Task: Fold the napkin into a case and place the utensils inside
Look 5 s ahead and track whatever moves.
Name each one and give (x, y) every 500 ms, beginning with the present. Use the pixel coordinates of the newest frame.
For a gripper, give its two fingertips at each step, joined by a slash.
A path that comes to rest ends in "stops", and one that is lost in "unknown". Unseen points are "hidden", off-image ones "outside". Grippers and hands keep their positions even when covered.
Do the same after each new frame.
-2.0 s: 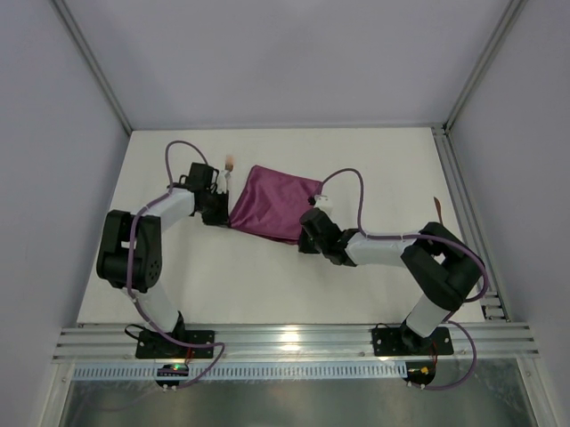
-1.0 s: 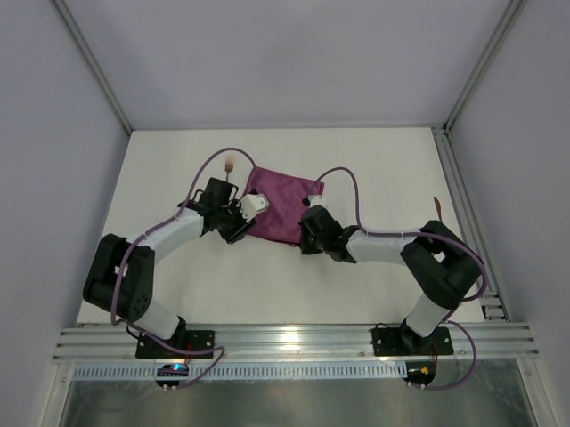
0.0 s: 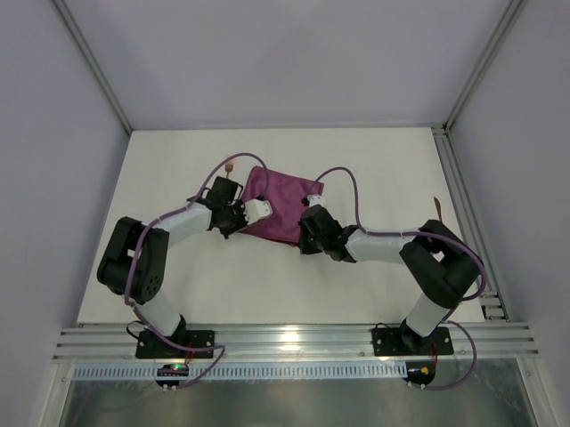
robot's left gripper: (237, 229)/(237, 229) (230, 221)/(230, 221) (231, 223)/(231, 223) (230, 220)/(233, 226) (231, 213)/(236, 219) (231, 217)/(236, 222) (232, 218)/(236, 223) (232, 223)/(237, 228) (224, 210)/(235, 216) (233, 225)/(238, 227) (242, 241)/(242, 241)
robot's right gripper: (300, 245)/(300, 245) (300, 245)/(300, 245) (303, 246)/(307, 245) (295, 218)/(296, 218) (299, 234)/(299, 234) (306, 234)/(306, 234) (290, 228)/(290, 228) (304, 243)/(304, 243) (309, 235)/(319, 235) (308, 242)/(310, 242) (316, 236)/(320, 237)

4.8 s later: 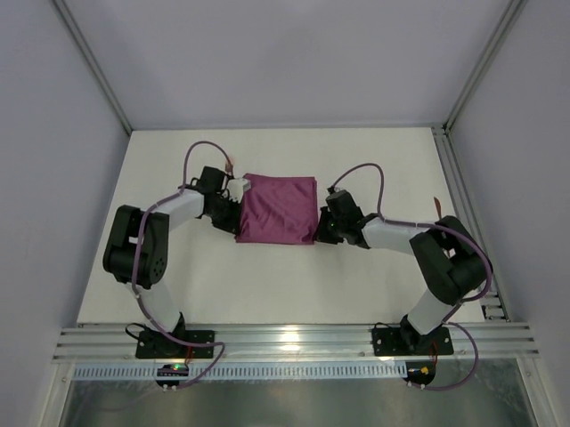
purple cloth napkin: (278, 210) (277, 216) (276, 220) (276, 220) (275, 227) (271, 244) (270, 255) (272, 256) (273, 259) (275, 262) (276, 262)
robot's left gripper: (240, 234)/(240, 234) (240, 257)/(250, 267) (177, 215)/(194, 217) (175, 216)/(192, 217) (182, 219)/(198, 221) (192, 224)/(207, 228) (198, 238)/(213, 241) (212, 242)/(228, 245) (218, 233)/(233, 235) (234, 233)/(239, 234) (226, 223)/(241, 228)
robot's right gripper: (314, 238)/(315, 238) (315, 219)/(334, 217) (250, 251)/(269, 238) (243, 263)/(255, 253) (249, 259)/(250, 258) (250, 276)/(251, 275) (242, 287)/(256, 277) (306, 258)/(316, 256) (313, 271)/(315, 270) (315, 279)/(318, 279) (308, 262)/(321, 253)

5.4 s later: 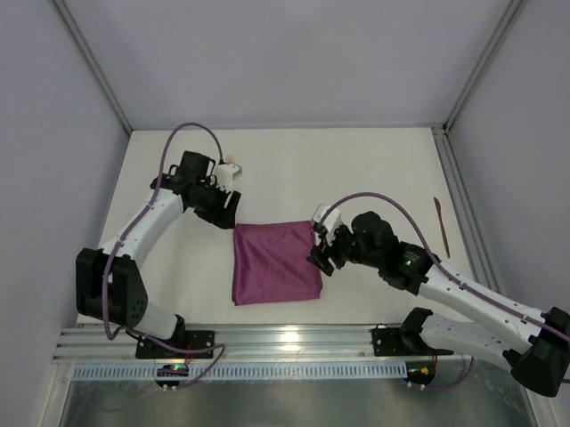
purple cloth napkin: (276, 262) (277, 263) (277, 264) (280, 266) (282, 269) (286, 273) (291, 278) (295, 283) stops
robot's left gripper: (219, 218)/(234, 226) (227, 233)/(242, 238) (237, 228)/(249, 231) (248, 231)/(249, 232) (247, 234)/(247, 234) (253, 246)/(253, 246) (264, 270)/(264, 270) (264, 283)/(264, 283) (264, 279)/(264, 279) stops
robot's right gripper: (307, 257)/(319, 236) (302, 248)/(307, 245) (296, 255)/(296, 255) (297, 257)/(297, 257) (297, 256)/(297, 256) (299, 255)/(299, 255) (308, 247)/(308, 247) (302, 222)/(313, 217) (307, 238)/(305, 214) (296, 254)/(285, 234) (293, 258)/(287, 247)

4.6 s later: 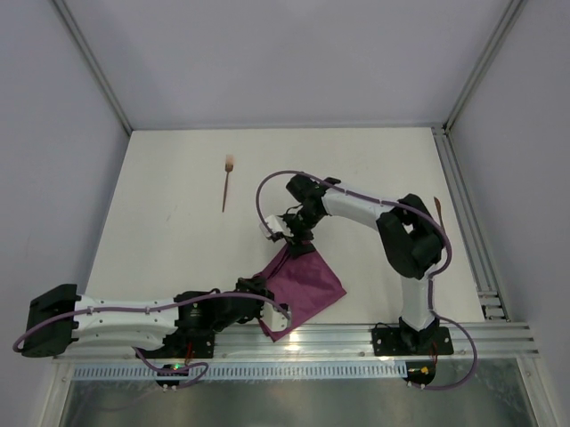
purple cloth napkin: (297, 284) (298, 287) (299, 290) (298, 284) (296, 266) (295, 261) (295, 270) stops
robot's left gripper: (264, 278)/(264, 278) (264, 278)/(264, 278) (261, 280)/(261, 280) (254, 262)/(254, 262) (254, 227)/(254, 227) (261, 244)/(261, 244) (259, 260)/(259, 261) (258, 264)/(257, 265) (257, 258)/(256, 269) (259, 256)/(259, 260) (259, 244)/(260, 245)
robot's right gripper: (293, 259)/(281, 239) (295, 256)/(291, 250) (303, 250)/(303, 250) (307, 246)/(307, 246) (308, 215)/(308, 215) (317, 237)/(317, 237) (319, 246)/(321, 241) (311, 240)/(315, 232) (307, 245)/(307, 245) stops

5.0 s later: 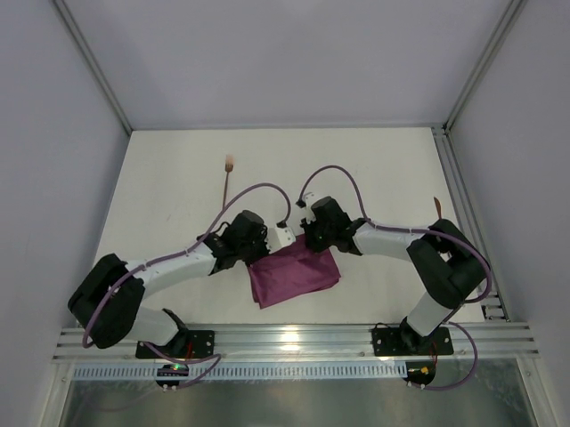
robot's left gripper: (261, 248)/(261, 250) (259, 265)/(259, 267) (257, 264)/(258, 266) (255, 239)/(259, 248) (247, 247)/(249, 254) (251, 266)/(251, 267) (251, 267)/(251, 267) (250, 259)/(250, 259) (247, 263)/(247, 263) (243, 270)/(243, 271) (244, 267)/(244, 269)
robot's right gripper: (307, 245)/(307, 245) (308, 248)/(308, 248) (294, 244)/(294, 244) (298, 247)/(298, 247) (297, 247)/(297, 247) (298, 247)/(298, 247) (299, 242)/(301, 241) (312, 241)/(324, 239) (320, 247)/(320, 247) (324, 248)/(325, 248) (300, 250)/(300, 250)

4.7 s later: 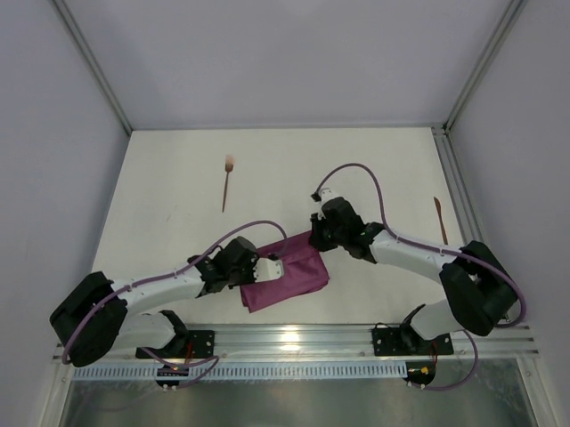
purple cloth napkin: (282, 271) (281, 271) (280, 271) (280, 270) (281, 267) (285, 263) (288, 258) (282, 249) (279, 245) (281, 246) (284, 248)
robot's left gripper: (243, 269)/(243, 271) (243, 268)/(244, 272) (257, 258)/(258, 274) (253, 298)/(243, 315) (258, 296)/(257, 296) (255, 280)/(255, 280) (251, 262)/(251, 262) (248, 246)/(248, 246) (250, 235)/(250, 235) (252, 239)/(252, 239) (255, 240)/(255, 240)
robot's right gripper: (311, 242)/(311, 242) (298, 249)/(298, 249) (298, 249)/(298, 249) (298, 249)/(298, 249) (299, 248)/(299, 248) (299, 248)/(299, 248) (302, 251)/(302, 251) (302, 253)/(302, 253) (299, 259)/(299, 259) (305, 262)/(306, 262) (315, 232)/(331, 225)

